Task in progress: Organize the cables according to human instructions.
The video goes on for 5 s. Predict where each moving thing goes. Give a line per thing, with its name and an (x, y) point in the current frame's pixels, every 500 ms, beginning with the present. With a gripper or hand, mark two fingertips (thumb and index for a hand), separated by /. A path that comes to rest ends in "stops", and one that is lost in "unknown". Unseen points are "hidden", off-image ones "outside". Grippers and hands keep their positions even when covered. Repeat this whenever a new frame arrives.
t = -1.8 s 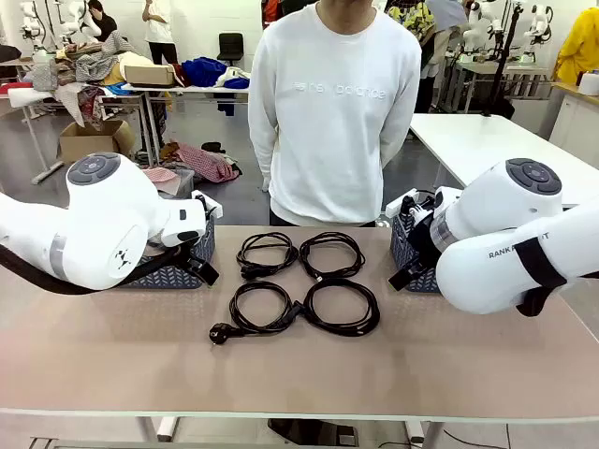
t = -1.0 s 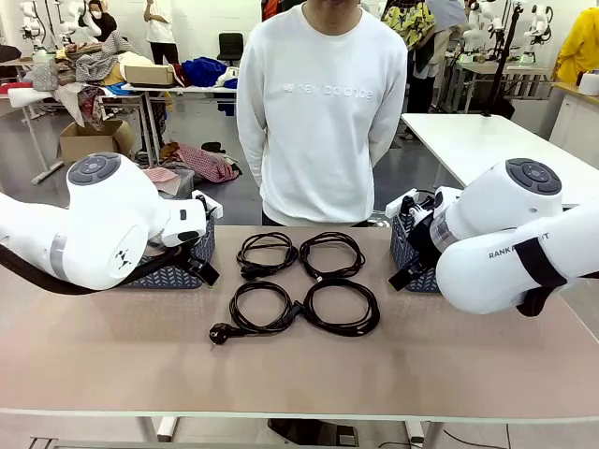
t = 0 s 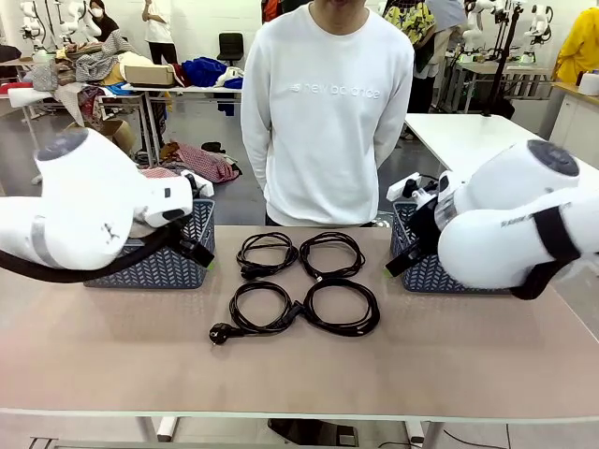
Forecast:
hand on the left: outside outside outside outside (261, 239)/(255, 251) (230, 224)/(222, 237) (179, 197)/(166, 214) (175, 198)/(163, 218) (178, 198)/(167, 220) (178, 198)/(167, 221) (183, 198)/(172, 221)
robot's left gripper: (210, 267)/(182, 249) (184, 247)/(163, 230) (171, 235)/(155, 222) (165, 231)/(149, 218) (167, 231)/(150, 219) (166, 232)/(150, 220) (166, 232)/(149, 220) (166, 232)/(149, 220) (167, 233)/(150, 220) (206, 262)/(194, 242) (235, 294)/(229, 267)
robot's right gripper: (414, 255)/(386, 273) (434, 232)/(411, 247) (457, 221)/(441, 233) (461, 220)/(446, 230) stops

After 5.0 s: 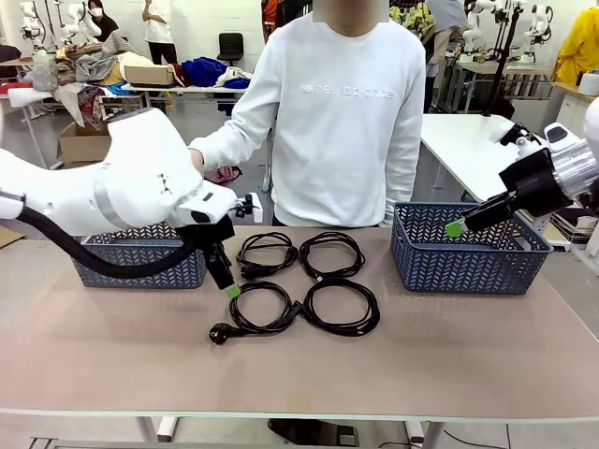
hand on the left: (183, 198)/(172, 221) (187, 198)/(176, 220) (192, 198)/(181, 220) (192, 198)/(180, 220) (191, 198)/(179, 219) (191, 198)/(179, 219) (191, 198)/(179, 219) (193, 197)/(181, 218) (198, 194)/(185, 215) (200, 193)/(188, 213) (213, 195)/(202, 213)
robot's left gripper: (235, 294)/(229, 267) (240, 301)/(235, 273) (241, 303)/(236, 274) (256, 319)/(252, 289) (269, 332)/(266, 303) (268, 338)/(265, 311) (268, 340)/(264, 313) (266, 342)/(264, 319) (269, 334)/(267, 323) (268, 327)/(268, 327) (264, 324)/(263, 319)

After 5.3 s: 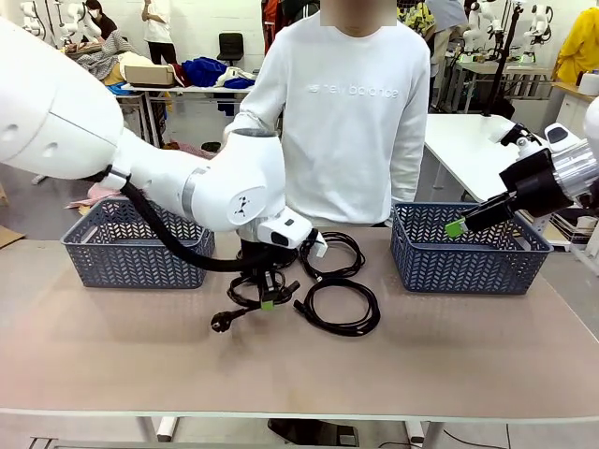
black power cable with round plug: (255, 296) (237, 260) (220, 225) (207, 197) (207, 198) (183, 193) (146, 189) (144, 200) (147, 210) (150, 211) (161, 253)
hand on the left: (236, 197)/(226, 215) (251, 211)/(242, 226) (265, 225)/(258, 237) (277, 236)/(271, 246) (278, 237)/(271, 247) (278, 237)/(271, 247) (275, 237)/(269, 247) (272, 237)/(266, 247) (266, 235)/(259, 246) (256, 238)/(249, 248) (250, 239)/(244, 249)
robot's left gripper: (269, 308)/(268, 303) (269, 258)/(268, 254) (232, 210)/(231, 206) (217, 204)/(216, 200) (221, 205)/(220, 201) (192, 197)/(192, 193) (154, 195)/(155, 191) (151, 208)/(151, 204) (154, 217)/(155, 214) (156, 221)/(157, 213) (157, 225)/(158, 206)

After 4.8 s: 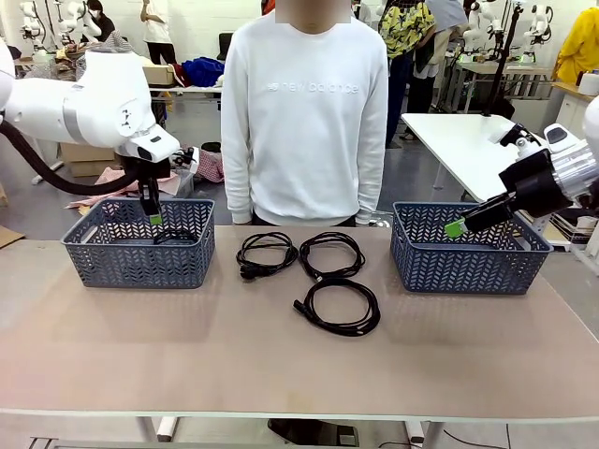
hand on the right: outside outside outside outside outside outside outside (356, 238)/(360, 249) (367, 183)/(373, 191) (438, 194)/(456, 208) (435, 195)/(452, 208)
robot's left gripper: (157, 224)/(158, 209) (158, 226)/(158, 205) (160, 225)/(159, 206) (162, 226)/(161, 207) (189, 226)/(184, 207) (204, 262)/(198, 240) (214, 298)/(208, 272) stops

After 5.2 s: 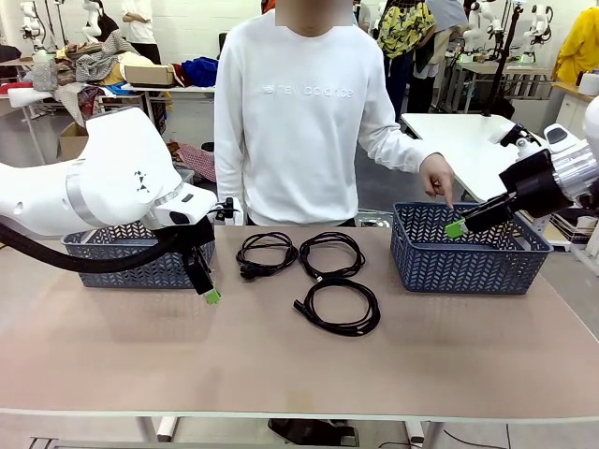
robot's right gripper: (463, 222)/(446, 233) (452, 228)/(436, 240) (407, 249)/(388, 268) (380, 262)/(361, 285) (378, 262)/(359, 285) (376, 265)/(357, 288) (346, 285)/(330, 308) (335, 295)/(320, 320) (333, 306)/(319, 332) (333, 312)/(320, 339) (333, 315)/(320, 343)

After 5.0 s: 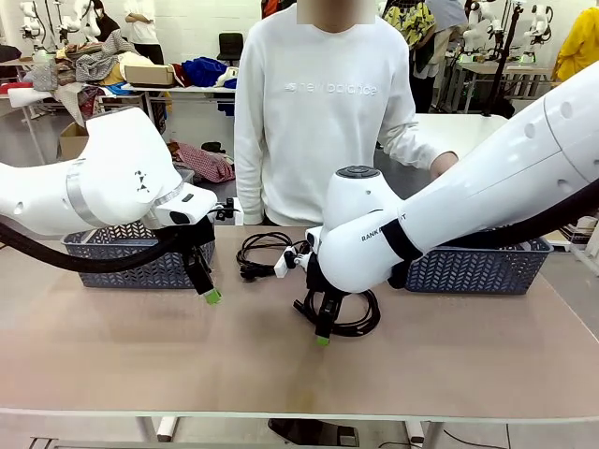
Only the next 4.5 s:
black coiled cable: (340, 308) (340, 308) (337, 305) (333, 310) (336, 294) (362, 270) (394, 246) (425, 221) (431, 216) (437, 215)
robot's right gripper: (333, 315)/(320, 343) (327, 320)/(318, 337) (324, 327)/(323, 329) (322, 332)/(320, 336) (326, 318)/(324, 321) (359, 279)/(359, 282) (411, 246)/(411, 250) (434, 237)/(435, 240) stops

